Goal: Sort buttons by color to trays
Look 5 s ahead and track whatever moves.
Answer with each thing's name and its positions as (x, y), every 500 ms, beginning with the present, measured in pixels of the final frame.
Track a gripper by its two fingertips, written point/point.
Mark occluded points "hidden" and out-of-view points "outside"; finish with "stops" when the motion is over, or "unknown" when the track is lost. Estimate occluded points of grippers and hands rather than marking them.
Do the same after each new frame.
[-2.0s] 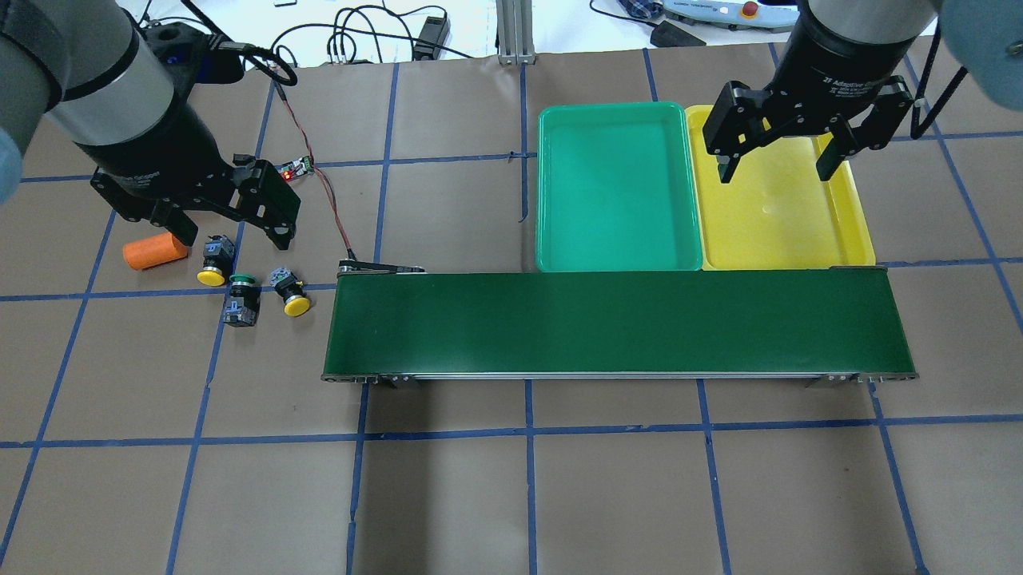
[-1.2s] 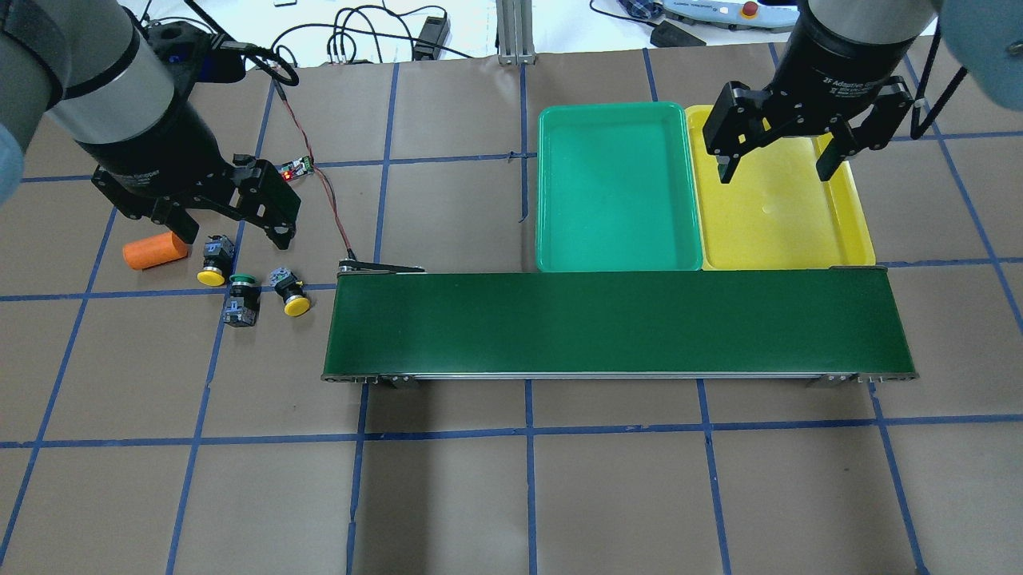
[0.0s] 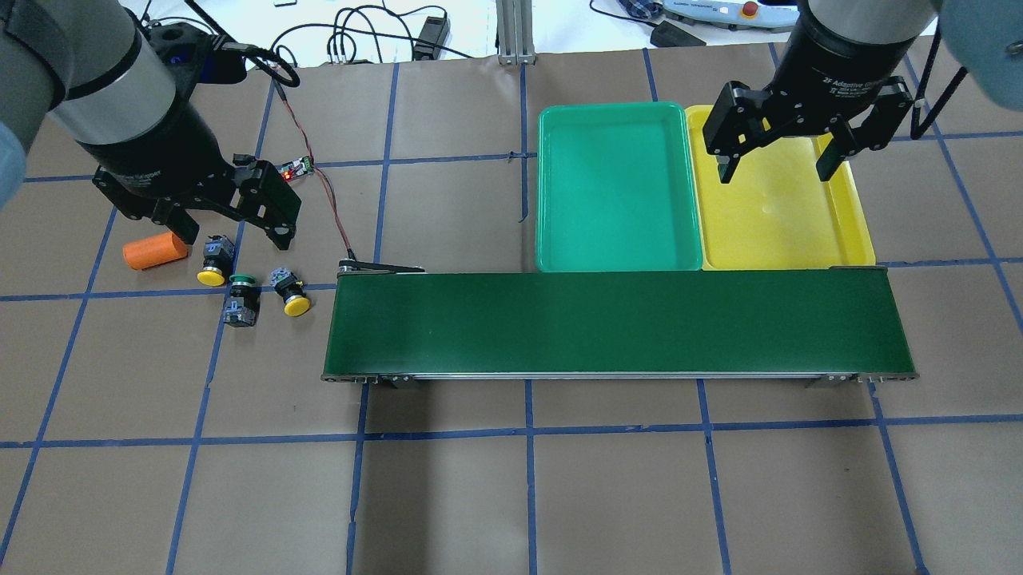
robot's left gripper: (200, 238)/(285, 242) (198, 239)/(284, 243) (169, 246)/(254, 244) (114, 222)/(191, 214) (118, 200)/(183, 191) (133, 189)/(190, 186) (148, 186)/(200, 183) (159, 186)/(209, 185) stops

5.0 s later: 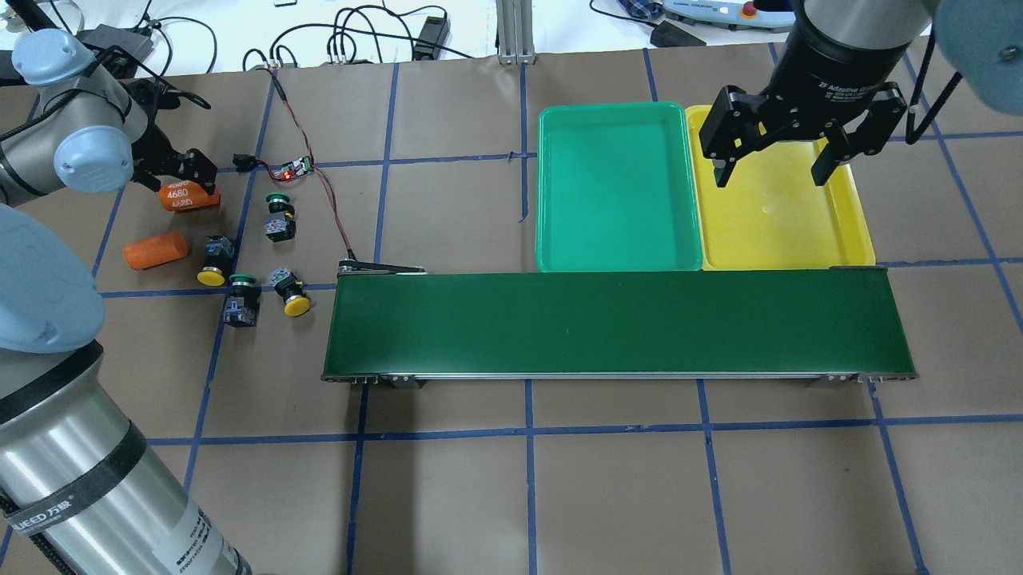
orange cylinder marked 4680: (189, 195) (184, 192) (187, 189) (189, 187) (190, 174) (237, 179) (301, 224) (353, 273) (359, 290) (366, 296) (376, 299)
robot's left gripper: (160, 191)/(209, 191) (156, 189)/(206, 189) (155, 189)/(205, 190) (161, 193)/(209, 194) (166, 182)/(212, 183) (215, 189)/(265, 188) (299, 237)/(353, 236) (329, 283)/(383, 282) (328, 299)/(384, 297) (325, 300)/(386, 298) (285, 261)/(352, 257)

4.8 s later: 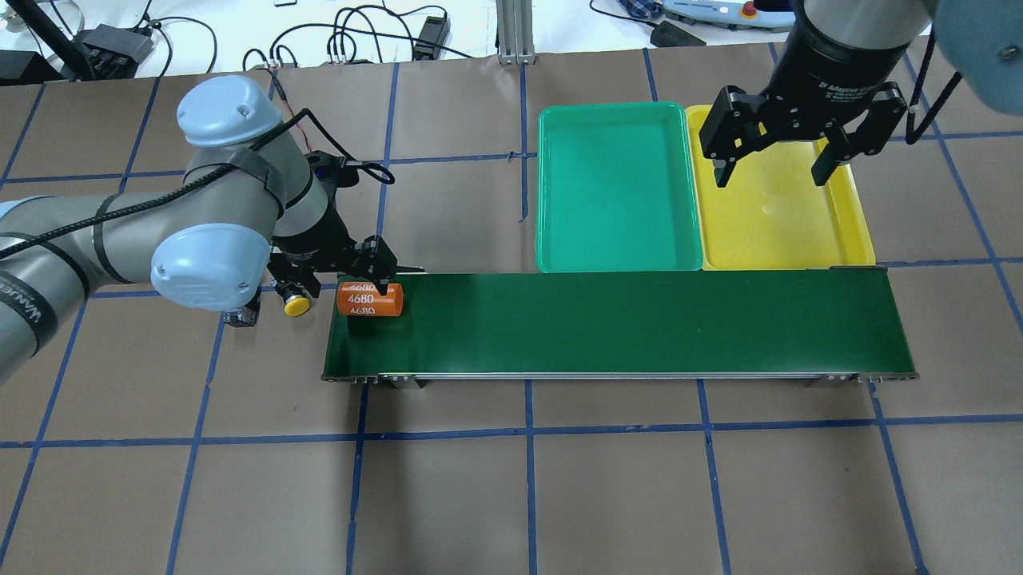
orange cylinder marked 4680: (369, 299) (382, 300) (395, 301) (409, 302) (429, 302) (444, 304) (458, 308) (472, 316) (487, 318) (500, 318) (511, 318)
plain orange cylinder: hidden hidden hidden (155, 251) (155, 251) (155, 251) (155, 251) (155, 251) (154, 249) (175, 236) (207, 217)
robot's left gripper: (315, 287)/(377, 284) (224, 234)/(293, 226) (127, 217)/(190, 206) (118, 218)/(175, 210) (114, 237)/(168, 230) (115, 242)/(168, 235) (118, 244)/(171, 237) (122, 247)/(174, 240) (127, 250)/(176, 243) (126, 224)/(176, 220) (202, 208)/(255, 206)

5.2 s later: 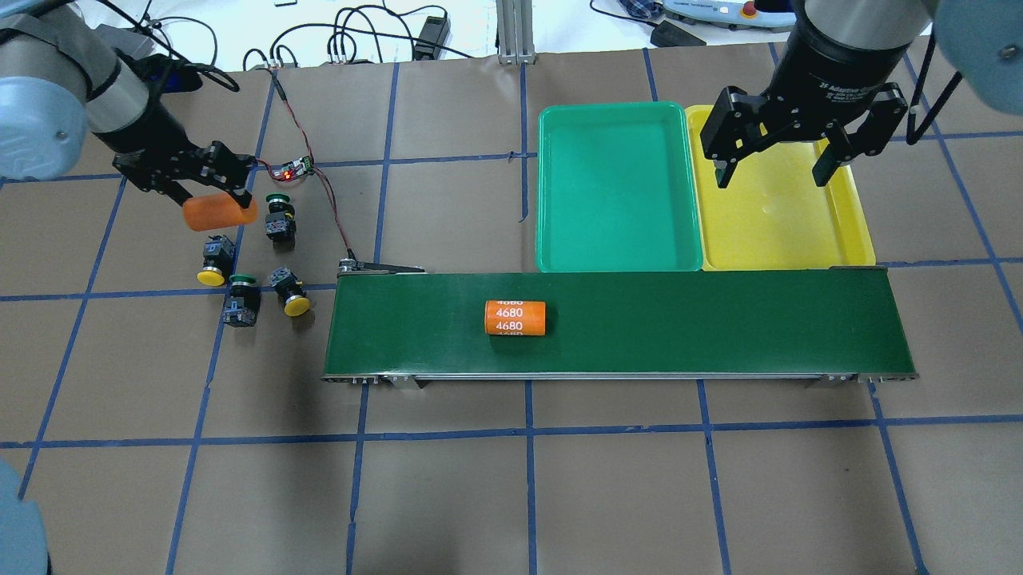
orange cylinder marked 4680: (515, 318) (535, 318) (552, 318) (566, 318) (580, 318) (595, 318) (608, 318) (621, 318) (637, 318) (651, 317) (665, 316)
plain orange cylinder: (219, 211) (318, 263) (361, 293) (366, 302) (373, 308) (385, 311) (399, 311) (411, 311) (427, 311) (440, 311) (453, 311)
robot's left gripper: (241, 224)/(295, 223) (321, 266)/(375, 268) (336, 289)/(390, 291) (336, 297)/(390, 300) (332, 297)/(391, 300) (276, 246)/(341, 248) (170, 214)/(234, 211) (142, 223)/(199, 222) (167, 240)/(219, 239) (186, 257)/(232, 254) (203, 256)/(221, 255)

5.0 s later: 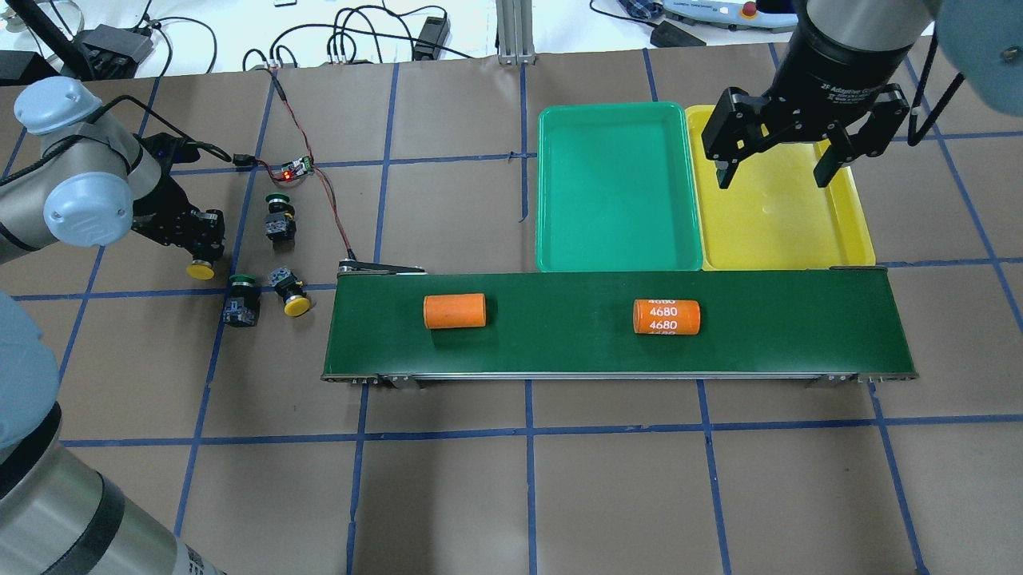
orange cylinder marked 4680: (667, 316) (679, 316) (697, 316) (712, 316) (727, 316) (741, 316) (753, 316) (772, 316) (787, 316) (801, 315) (817, 315)
plain orange cylinder: (454, 311) (466, 310) (484, 310) (499, 311) (513, 311) (527, 310) (537, 312) (556, 313) (571, 313) (586, 313) (600, 313)
yellow push button: (205, 254) (216, 230) (335, 263) (350, 291) (362, 311) (376, 310) (386, 308) (404, 308) (419, 308) (433, 308) (447, 308)
green push button: (241, 302) (241, 302) (241, 302) (241, 302) (241, 302) (241, 302) (241, 302) (241, 302) (241, 301) (238, 300) (224, 279)
robot's left gripper: (202, 254)/(220, 254) (225, 225)/(245, 225) (328, 255)/(349, 257) (345, 286)/(366, 288) (348, 302)/(373, 304) (317, 279)/(376, 283) (218, 237)/(278, 236) (176, 257)/(230, 258) (201, 285)/(251, 286) (226, 307)/(256, 308) (221, 289)/(239, 290)

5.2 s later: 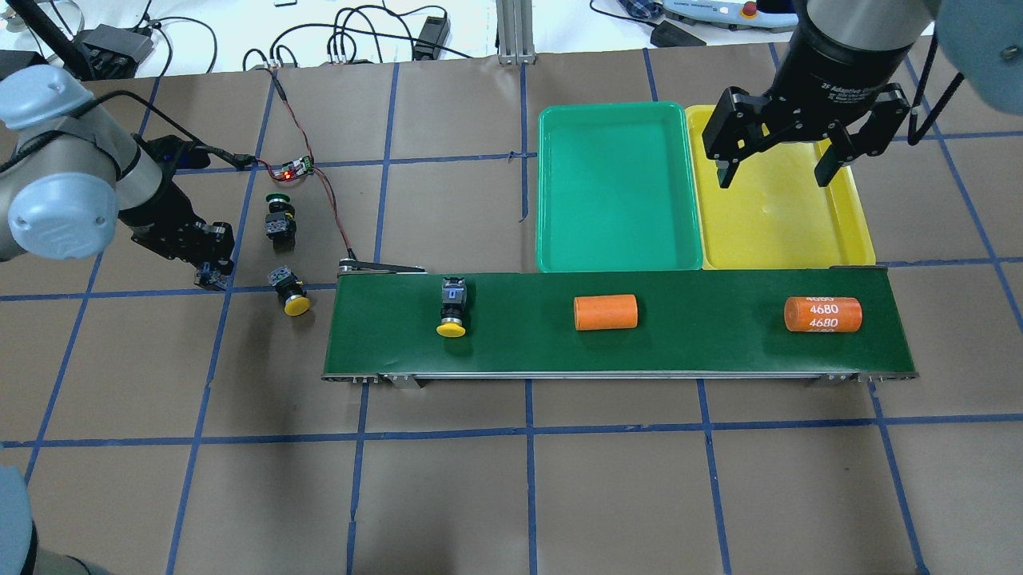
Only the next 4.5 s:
orange cylinder marked 4680: (823, 315) (839, 315) (855, 315) (870, 315) (885, 315) (901, 315) (926, 318) (963, 330) stops
plain orange cylinder: (606, 313) (621, 313) (636, 313) (651, 313) (665, 313) (679, 313) (694, 313) (708, 313) (722, 312) (737, 311)
yellow push button: (452, 308) (467, 308) (482, 308) (496, 308) (511, 308) (524, 308) (539, 308) (552, 308) (567, 308) (580, 308)
green push button: (214, 265) (291, 281) (349, 295) (356, 305) (368, 307) (382, 307) (396, 307) (410, 308) (423, 307) (437, 307)
robot's left gripper: (214, 273)/(232, 273) (294, 264)/(315, 264) (343, 304)/(363, 304) (347, 311)/(367, 313) (330, 304)/(381, 307) (272, 256)/(335, 258) (215, 259)/(276, 253) (230, 270)/(285, 259) (252, 283)/(304, 270) (268, 290)/(299, 281)
robot's right gripper: (726, 182)/(815, 181) (726, 182)/(815, 181) (726, 182)/(815, 181) (727, 182)/(816, 181) (727, 182)/(816, 181) (727, 182)/(816, 181) (728, 181)/(818, 180) (730, 181)/(818, 179) (742, 193)/(829, 193) (755, 211)/(844, 214)

